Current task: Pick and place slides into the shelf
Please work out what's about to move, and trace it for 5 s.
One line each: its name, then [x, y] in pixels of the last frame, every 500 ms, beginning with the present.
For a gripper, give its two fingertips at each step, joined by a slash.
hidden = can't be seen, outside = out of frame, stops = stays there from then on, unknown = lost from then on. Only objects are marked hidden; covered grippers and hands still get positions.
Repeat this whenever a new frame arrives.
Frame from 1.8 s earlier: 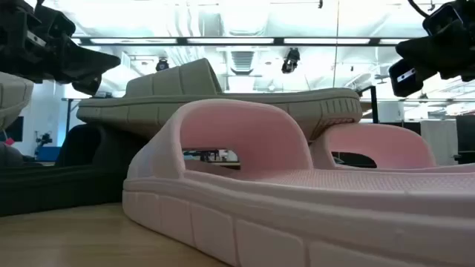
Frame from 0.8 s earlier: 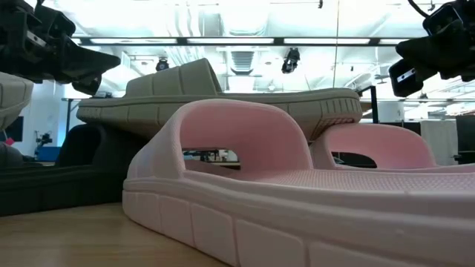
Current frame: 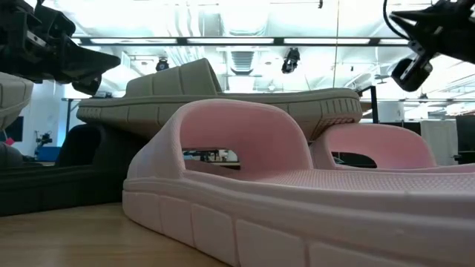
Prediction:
beige slide sandal: [219, 104] [219, 104] [219, 104] [219, 104] [219, 104] [220, 104] [230, 105] [232, 105] [222, 106] [266, 72] [316, 51]
robot's left gripper: [119, 69]/[119, 69] [117, 19]/[117, 19] outside [113, 11]/[113, 11] [110, 22]/[110, 22] [110, 31]/[110, 31] [109, 32]/[109, 32] [109, 33]/[109, 33] [110, 37]/[110, 37] stops
robot's right gripper: [391, 15]/[391, 15] [372, 29]/[372, 29] [338, 2]/[338, 2] [285, 60]/[285, 60] [245, 34]/[247, 38] [217, 63]/[228, 80] [209, 54]/[228, 78] [211, 75]/[234, 95] [159, 82]/[178, 103] [223, 76]/[224, 76] [274, 42]/[275, 43]

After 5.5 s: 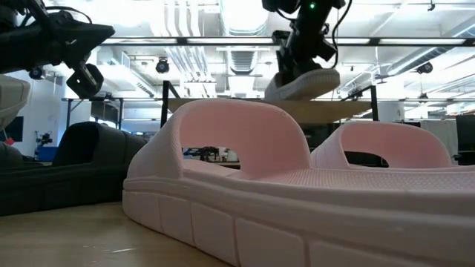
beige slide sandal: [303, 85] [303, 90] [301, 91] [301, 91] [301, 90] [301, 90] [301, 90] [297, 90] [292, 90] stops
robot's left gripper: [115, 39]/[115, 39] [115, 39]/[115, 39] [115, 39]/[115, 39] [115, 39]/[115, 39] [115, 39]/[115, 39] [117, 41]/[117, 41] [118, 43]/[118, 43] [118, 42]/[118, 42] [118, 42]/[118, 42] [117, 32]/[117, 32] [117, 27]/[116, 25]
robot's right gripper: [281, 84]/[283, 87] [279, 98]/[281, 101] [272, 94]/[279, 102] [269, 80]/[279, 90] [285, 68]/[304, 75] [322, 75]/[327, 76] [335, 87]/[335, 87] [322, 99]/[322, 99] [315, 94]/[315, 94] [310, 60]/[310, 60] [305, 44]/[305, 44]

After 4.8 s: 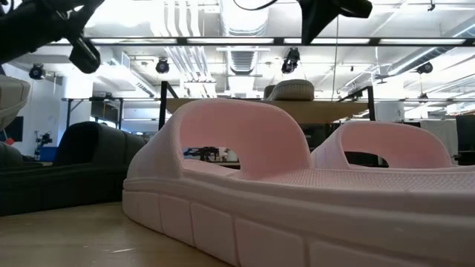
beige slide sandal: [9, 100] [9, 100] [9, 100] [9, 100] [9, 100] [9, 100] [9, 100] [39, 108] [78, 117] [165, 94] [254, 102]
pink slide sandal: [304, 189] [304, 189] [304, 189] [304, 189] [304, 189] [304, 189] [304, 189] [312, 191] [321, 192] [336, 193] [340, 193]
black slide sandal: [67, 171] [67, 171] [67, 171] [67, 171] [67, 171] [67, 171] [67, 171] [94, 171] [128, 171] [145, 168] [148, 167]
robot's left gripper: [110, 5]/[110, 5] [118, 22]/[109, 2] outside outside outside outside outside outside [71, 108]/[88, 62] [165, 68]/[179, 25] [238, 68]/[252, 33]
robot's right gripper: [304, 45]/[304, 45] [308, 39]/[308, 39] [320, 28]/[320, 28] [349, 14]/[349, 14] [350, 9]/[350, 9] [350, 11]/[350, 11] [347, 13]/[347, 13] [348, 15]/[348, 15] [349, 15]/[349, 15] [352, 17]/[352, 17] [354, 11]/[354, 11]

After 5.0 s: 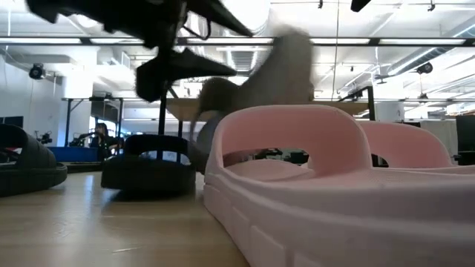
beige slide sandal: [254, 102] [295, 132] stops
robot's left gripper: [238, 68]/[252, 33] [240, 50]/[252, 7] [197, 57]/[209, 39] [236, 17]/[246, 2] [162, 23]/[167, 9] [110, 44]/[111, 28] [79, 62]/[76, 47] [61, 83]/[55, 71] [56, 93]/[51, 81] stops
robot's right gripper: [354, 11]/[354, 11] [367, 10]/[367, 10] [387, 13]/[387, 13] [396, 15]/[396, 15] outside [326, 34]/[326, 34] [254, 71]/[268, 84] [227, 87]/[244, 102] [238, 100]/[255, 112] [211, 17]/[227, 36] [269, 30]/[267, 33]

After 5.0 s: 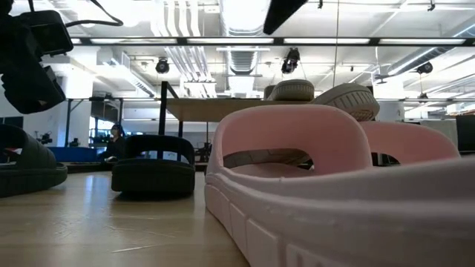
beige slide sandal: [295, 132] [295, 132] [295, 132] [295, 132] [295, 132] [294, 131] [273, 90] [247, 39] [231, 64] [244, 85] [247, 89]
robot's left gripper: [56, 95]/[50, 83] [59, 99]/[53, 88] [57, 112]/[52, 102] [58, 113]/[53, 104] [58, 116]/[53, 107] [58, 117]/[53, 108] [57, 117]/[53, 107] [58, 115]/[54, 105] [80, 81]/[76, 70] [120, 53]/[120, 44] [122, 55]/[123, 46]
robot's right gripper: [269, 30]/[267, 33] [268, 86]/[259, 82] [266, 96]/[252, 88] [264, 128]/[250, 115] [249, 139]/[237, 126] [245, 138]/[241, 133] [256, 97]/[255, 97] outside [236, 62]/[236, 62] [243, 83]/[243, 83] [239, 93]/[239, 89]

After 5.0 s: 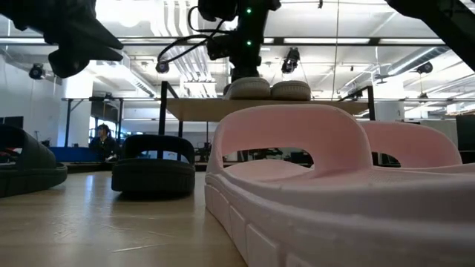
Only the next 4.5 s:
robot's right gripper: [239, 93]/[239, 89] [250, 76]/[253, 72] [249, 79]/[252, 76] [292, 76]/[297, 74] [310, 102]/[311, 101] [305, 104]/[306, 103] [296, 66]/[297, 67] [256, 57]/[257, 59] [247, 80]/[249, 81] [249, 77]/[251, 78]

